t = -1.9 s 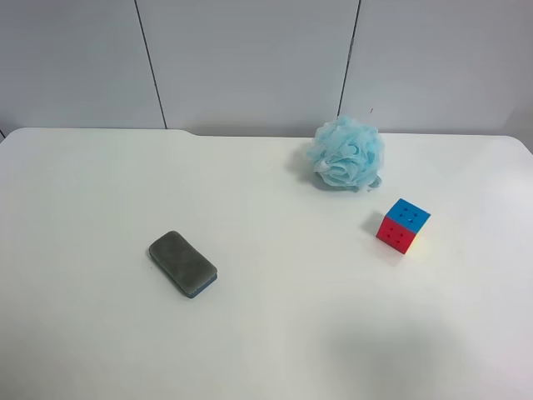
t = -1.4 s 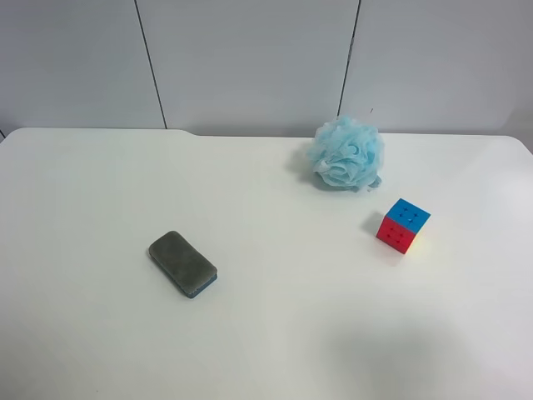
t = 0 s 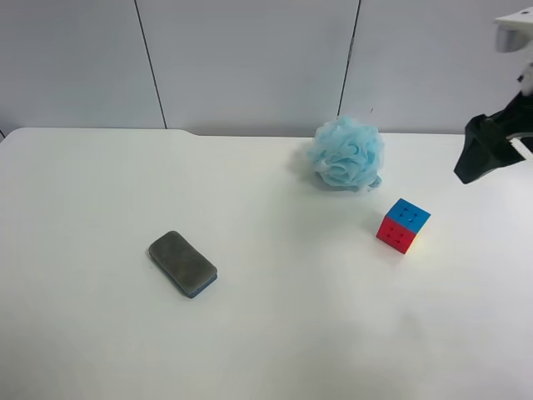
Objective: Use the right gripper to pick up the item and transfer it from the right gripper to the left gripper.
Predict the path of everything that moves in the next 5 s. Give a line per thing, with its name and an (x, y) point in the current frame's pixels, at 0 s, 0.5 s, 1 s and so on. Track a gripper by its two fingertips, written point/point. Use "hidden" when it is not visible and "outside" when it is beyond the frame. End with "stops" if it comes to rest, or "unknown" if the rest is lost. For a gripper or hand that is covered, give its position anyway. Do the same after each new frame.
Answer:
Rubik's cube: (403, 226) (403, 226) (403, 226) (403, 226) (402, 227) (403, 230) (404, 195) (376, 159) (308, 174) (242, 197) (207, 202)
right gripper: (461, 179)/(469, 160) (425, 224)/(428, 193) (407, 241)/(411, 207) (402, 242)/(408, 210) (396, 242)/(405, 213) (397, 243)/(405, 215) (398, 208)/(407, 178) (370, 176)/(383, 142) (303, 198)/(318, 156) (237, 225)/(254, 176) (202, 233)/(221, 179)

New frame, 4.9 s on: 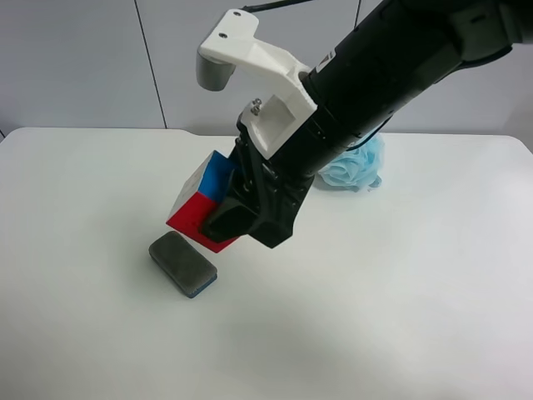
Rubik's cube: (211, 202) (195, 202) (175, 199) (174, 199) (171, 199) (171, 199) (170, 200) (170, 201) (171, 205) (170, 209) (171, 209)
left gripper: outside (42, 201)/(0, 254) (78, 172)/(21, 230) (102, 151)/(56, 220) (136, 152)/(88, 219) (178, 165)/(123, 228) (194, 175)/(139, 231) (195, 182)/(146, 228) (190, 187)/(146, 221) (185, 192)/(143, 223) (185, 194)/(143, 223)
right gripper: (206, 233)/(224, 179) (191, 236)/(210, 179) (171, 233)/(192, 173) (169, 234)/(190, 173) (166, 234)/(188, 173) (166, 234)/(187, 173) (165, 235)/(187, 174) (165, 236)/(187, 175) (162, 244)/(186, 171) (205, 277)/(229, 177) (345, 335)/(357, 217)

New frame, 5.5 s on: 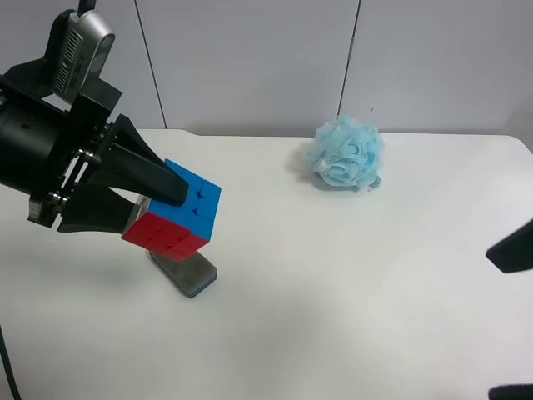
Rubik's cube: (172, 210) (172, 210) (172, 210) (171, 210) (149, 202) (128, 195) (107, 188) (107, 205) (110, 216) stops
left gripper: (185, 195)/(143, 223) (185, 196)/(143, 223) (185, 196)/(142, 223) (184, 197)/(143, 222) (164, 194)/(125, 209) (144, 191)/(107, 196) (124, 188)/(90, 183) (123, 206)/(90, 196) (128, 216)/(83, 203) (103, 205)/(62, 193) (56, 185)/(34, 175)

